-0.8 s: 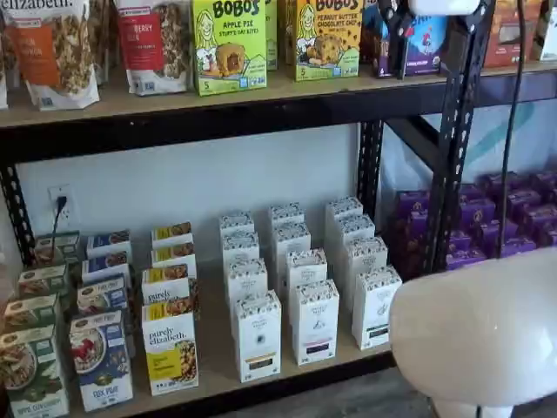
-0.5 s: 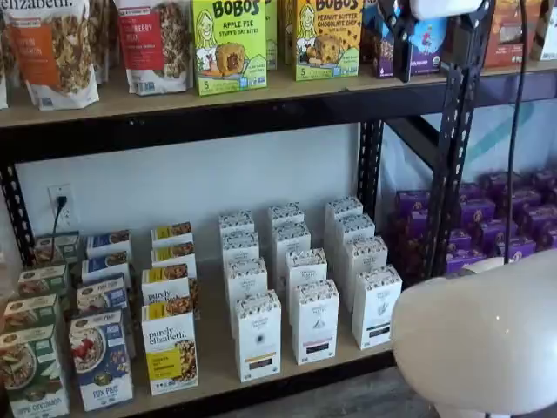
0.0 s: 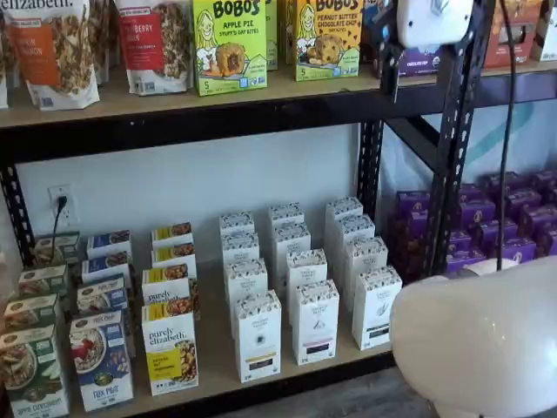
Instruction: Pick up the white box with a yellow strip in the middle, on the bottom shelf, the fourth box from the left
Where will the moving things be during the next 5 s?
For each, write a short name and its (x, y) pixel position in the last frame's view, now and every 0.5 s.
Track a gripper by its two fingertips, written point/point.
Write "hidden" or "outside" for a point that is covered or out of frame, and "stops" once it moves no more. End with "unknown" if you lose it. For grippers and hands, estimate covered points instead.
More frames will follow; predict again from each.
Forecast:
gripper: (390, 95)/(442, 87) (380, 131)/(429, 121) (358, 168)/(405, 158) (340, 200)/(385, 190) (328, 234)/(370, 224) (313, 256)/(352, 247) (306, 265)/(343, 256) (297, 274)/(334, 263) (286, 281)/(322, 271) (285, 286)/(319, 277) (284, 285)/(316, 276)

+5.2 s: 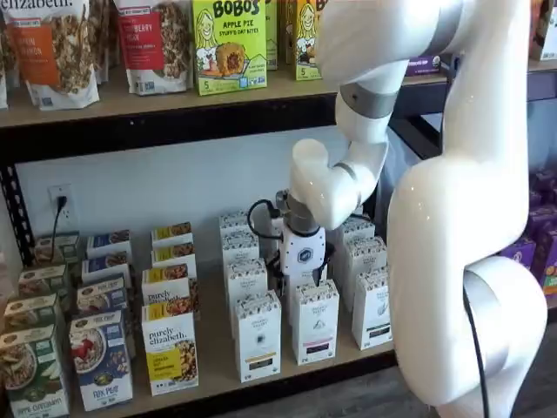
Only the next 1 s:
gripper: (281, 286)/(314, 277) (273, 293)/(305, 284) (267, 294)/(299, 286)

